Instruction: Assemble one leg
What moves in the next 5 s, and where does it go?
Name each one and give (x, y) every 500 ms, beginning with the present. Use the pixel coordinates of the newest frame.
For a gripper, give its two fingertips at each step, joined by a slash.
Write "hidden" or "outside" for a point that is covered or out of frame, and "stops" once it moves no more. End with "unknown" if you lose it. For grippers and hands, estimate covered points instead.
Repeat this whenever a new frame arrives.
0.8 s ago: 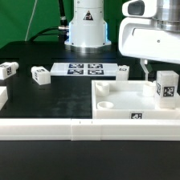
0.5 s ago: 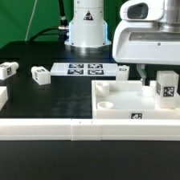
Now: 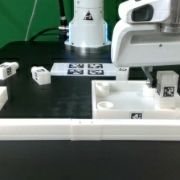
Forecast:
white table leg with tags: (167, 90) (164, 90) (166, 91) (168, 92) (169, 93) (170, 93) (170, 93) (170, 93) (170, 93) (168, 93) (166, 93)
gripper: (155, 87)/(178, 86) (157, 87)/(173, 86) (158, 86)/(174, 89) (160, 87)/(170, 91) (163, 86)/(167, 91) (163, 84)/(168, 94) (158, 83)/(178, 94) (155, 84)/outside (148, 87)/outside (151, 88)/outside (158, 88)/(174, 87)

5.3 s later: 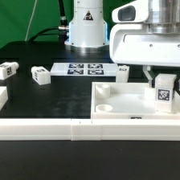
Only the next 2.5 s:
gripper: (159, 88)/(175, 89) (165, 86)/(177, 90) (171, 87)/(176, 91) (172, 86)/(175, 92) (163, 84)/outside (158, 85)/outside

